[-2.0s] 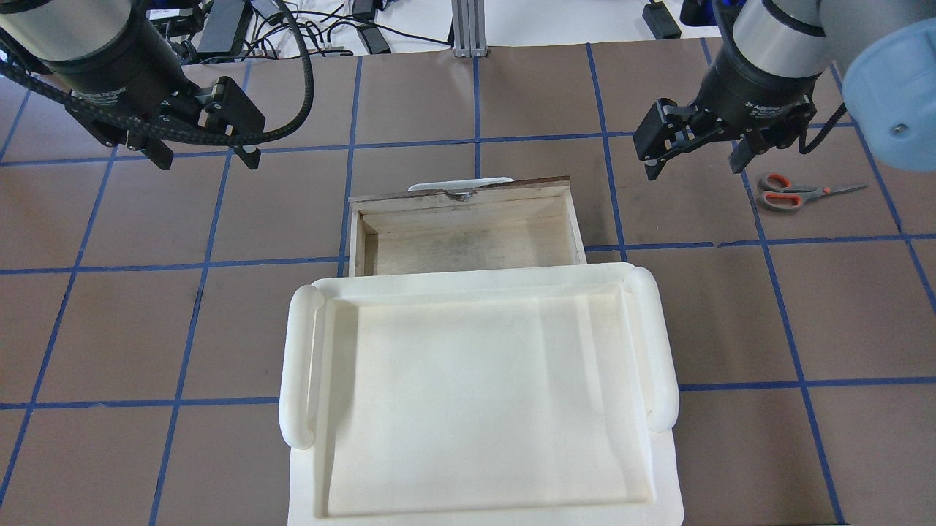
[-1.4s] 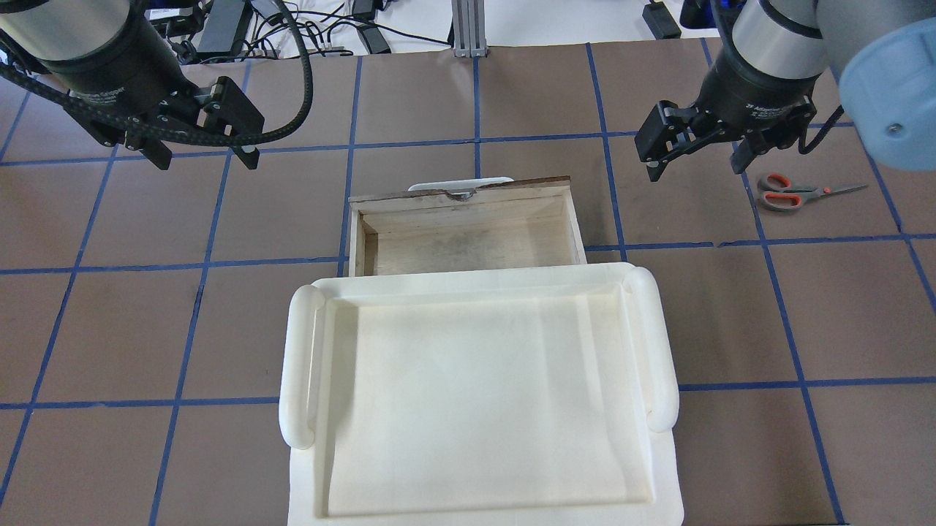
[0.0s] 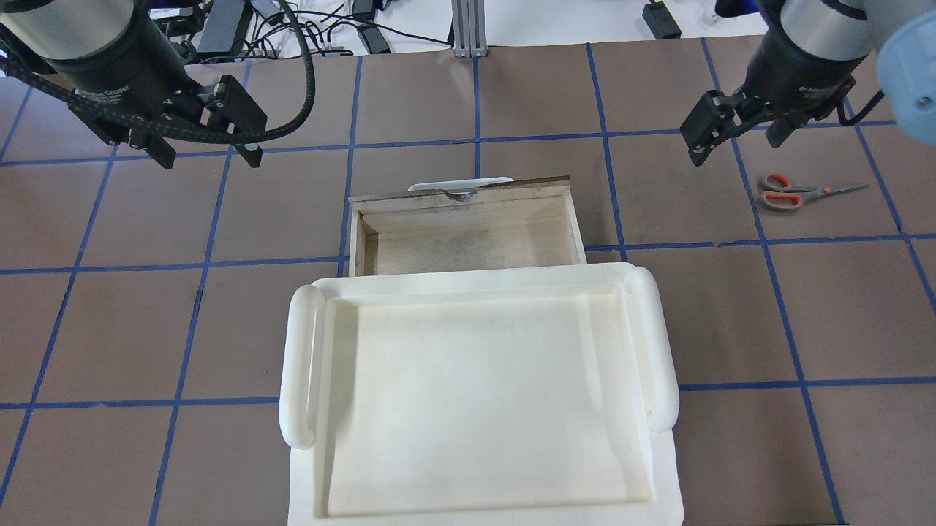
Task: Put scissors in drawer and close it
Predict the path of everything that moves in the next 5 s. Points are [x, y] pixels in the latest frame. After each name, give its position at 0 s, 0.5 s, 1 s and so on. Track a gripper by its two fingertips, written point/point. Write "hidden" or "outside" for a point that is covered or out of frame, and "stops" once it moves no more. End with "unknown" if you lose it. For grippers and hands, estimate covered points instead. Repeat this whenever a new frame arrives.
robot's right gripper: [699, 158]/[770, 141] [760, 159]/[815, 129] [830, 174]/[853, 130] [847, 181]/[849, 134] [846, 187]/[838, 141] [837, 198]/[822, 154] [826, 199]/[811, 156] [819, 198]/[807, 163] [819, 198]/[807, 168] [814, 193]/[808, 177] [821, 173]/[817, 163]

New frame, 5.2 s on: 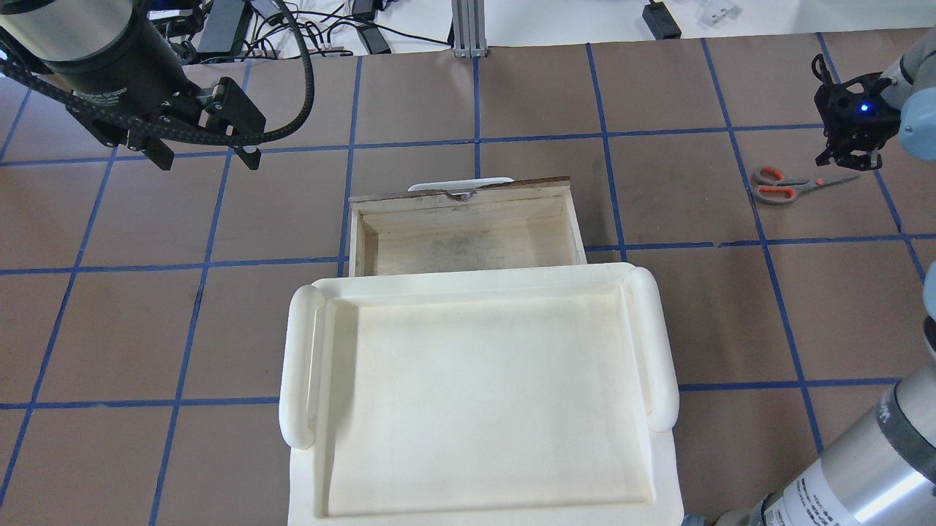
orange and grey scissors: [796, 184] [796, 184] [796, 184] [796, 185] [798, 187] [800, 189] [807, 180] [802, 159] [716, 146] [621, 153] [539, 183]
robot's right gripper: [823, 158]/[823, 158] [822, 164]/[817, 154] [821, 185]/[804, 145] [815, 196]/[797, 155] [813, 201]/[796, 163] [811, 197]/[803, 180] [822, 188]/[814, 172] [812, 166]/[803, 148] [736, 151]/[730, 132] [632, 168]/[630, 147] [548, 202]/[548, 181]

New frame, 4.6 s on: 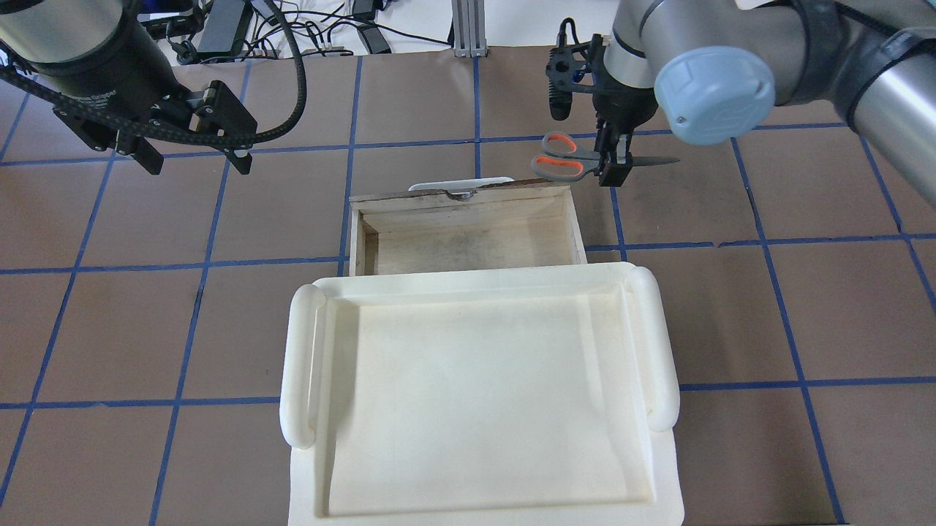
orange and grey scissors: [592, 159] [523, 193] [482, 222] [473, 238] [472, 249] [472, 257] stops
robot's left gripper: [157, 169]/[240, 168] [149, 173]/[233, 171] [133, 176]/[220, 173] [131, 193]/[219, 187] [125, 195]/[213, 188] [129, 199]/[217, 192] [160, 187]/[243, 173] [241, 153]/[313, 143] [299, 136]/[365, 127] [346, 129]/[405, 119] [395, 135]/[448, 122]
robot's right gripper: [604, 177]/[603, 156] [534, 212]/[534, 191] [494, 242]/[493, 220] [486, 256]/[485, 235] [481, 264]/[480, 241] [484, 251]/[490, 200] [542, 177]/[586, 136] [593, 145]/[656, 129] [660, 122]/[736, 114] [703, 113]/[785, 107] [704, 128]/[786, 123]

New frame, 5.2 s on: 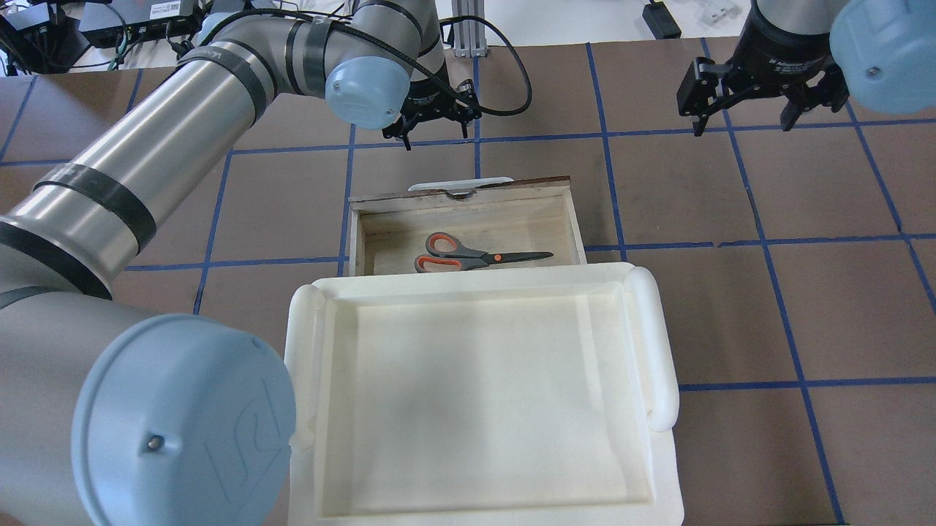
orange and grey scissors: [472, 257] [472, 257] [472, 257] [472, 257] [472, 257] [472, 259] [471, 260] [474, 264] [474, 268] [474, 275] [471, 283]
wooden drawer with white handle: [465, 238] [465, 238] [465, 238] [465, 238] [465, 238] [465, 240] [464, 241] [468, 245] [468, 249] [468, 256] [467, 264]
robot's left gripper: [407, 141]/[459, 129] [436, 162]/[487, 154] [442, 176]/[493, 170] [441, 186]/[492, 179] [440, 193]/[492, 186] [439, 195]/[491, 187] [437, 195]/[490, 188] [433, 195]/[487, 187] [431, 198]/[485, 190] [429, 203]/[484, 196] [427, 210]/[483, 203]
robot's right gripper: [700, 129]/[781, 124] [695, 133]/[776, 132] [672, 142]/[752, 141] stops

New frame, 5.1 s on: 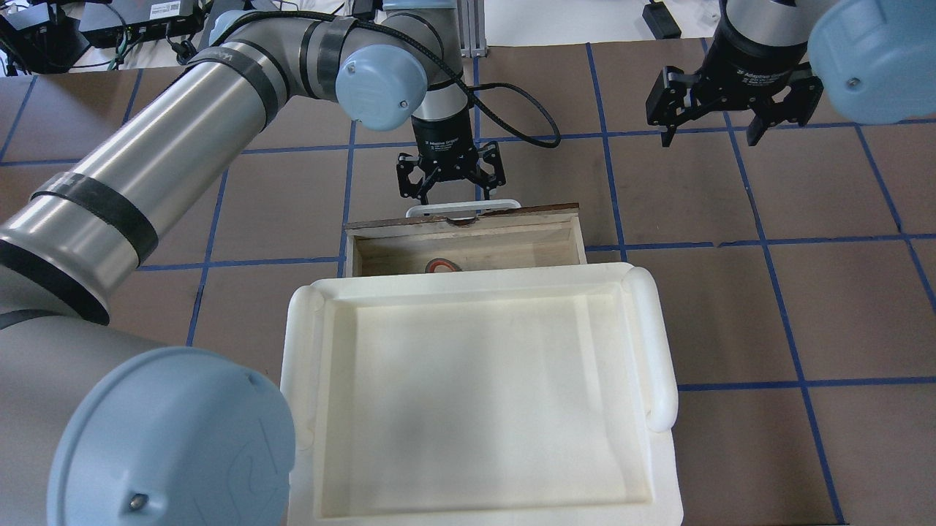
wooden drawer with white handle: [467, 264] [465, 274] [466, 285] [468, 297] [469, 309] hidden hidden hidden hidden hidden hidden
robot's left gripper: [427, 211]/[483, 204] [423, 222]/[479, 215] [422, 230]/[479, 223] [418, 246]/[476, 240] [418, 251]/[477, 245] [418, 258]/[478, 252] [421, 268]/[481, 263] [421, 271]/[482, 267] [418, 284]/[479, 280] [416, 288]/[477, 284] [413, 281]/[475, 277]
robot's right gripper: [668, 140]/[747, 139] [669, 141]/[748, 140] [670, 141]/[750, 139] [672, 140]/[752, 139] [673, 138]/[752, 136] [677, 138]/[756, 136] [678, 141]/[757, 138] [679, 142]/[759, 139] [691, 151]/[772, 146] [688, 155]/[768, 151] [667, 164]/[746, 162]

